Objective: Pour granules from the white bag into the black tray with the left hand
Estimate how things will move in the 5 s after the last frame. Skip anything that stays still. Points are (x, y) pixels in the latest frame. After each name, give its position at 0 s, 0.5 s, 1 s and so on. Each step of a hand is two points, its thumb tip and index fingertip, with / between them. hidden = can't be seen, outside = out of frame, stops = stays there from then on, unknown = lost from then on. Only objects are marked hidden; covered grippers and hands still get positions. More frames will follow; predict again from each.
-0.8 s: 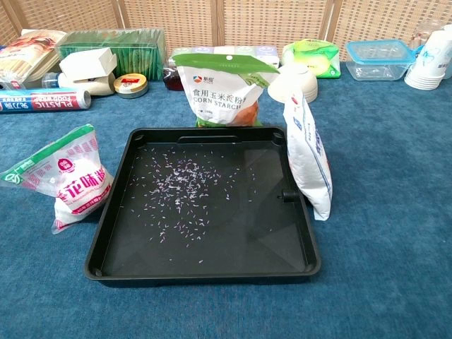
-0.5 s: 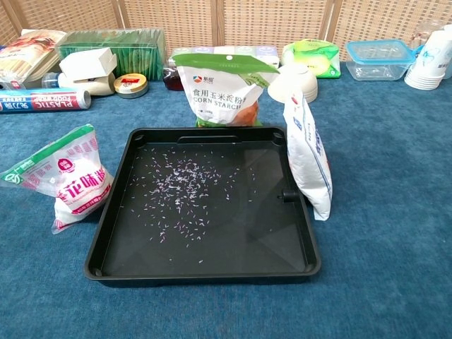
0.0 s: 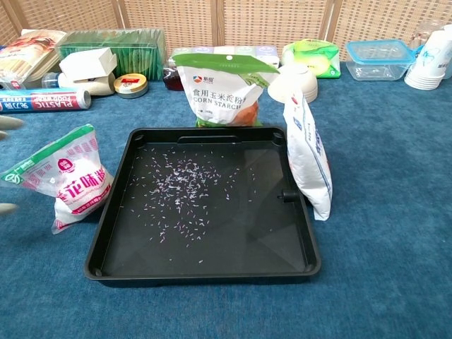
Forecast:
white and pink granule bag with green zip strip: (68, 178) (69, 179) (71, 180) (51, 168) (35, 160) (40, 143) (68, 116) (91, 114) (104, 114) (109, 114) (99, 114)
left five-fingered robot hand: (17, 208)/(23, 123) (79, 211)/(83, 138) (92, 204)/(92, 155) (63, 194)/(69, 144) (35, 186)/(53, 141) (31, 164)/(61, 133) (60, 132)/(94, 115) (86, 121)/(119, 112) (101, 114)/(133, 108) (107, 114)/(138, 108) (100, 125)/(125, 105)

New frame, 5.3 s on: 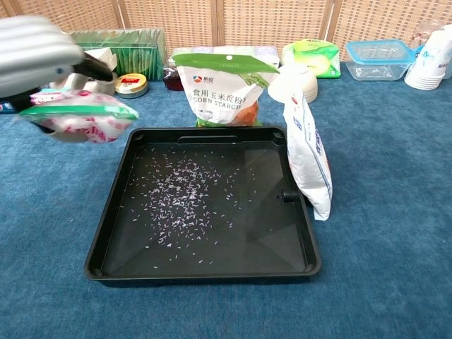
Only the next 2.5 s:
white and pink granule bag with green zip strip: (80, 114) (45, 130) (55, 145) (71, 160) (74, 168) (76, 184)
left five-fingered robot hand: (87, 138)/(107, 100) (58, 152)/(65, 100) (69, 166)/(74, 113) (70, 179)/(85, 120) (54, 179)/(81, 106) outside

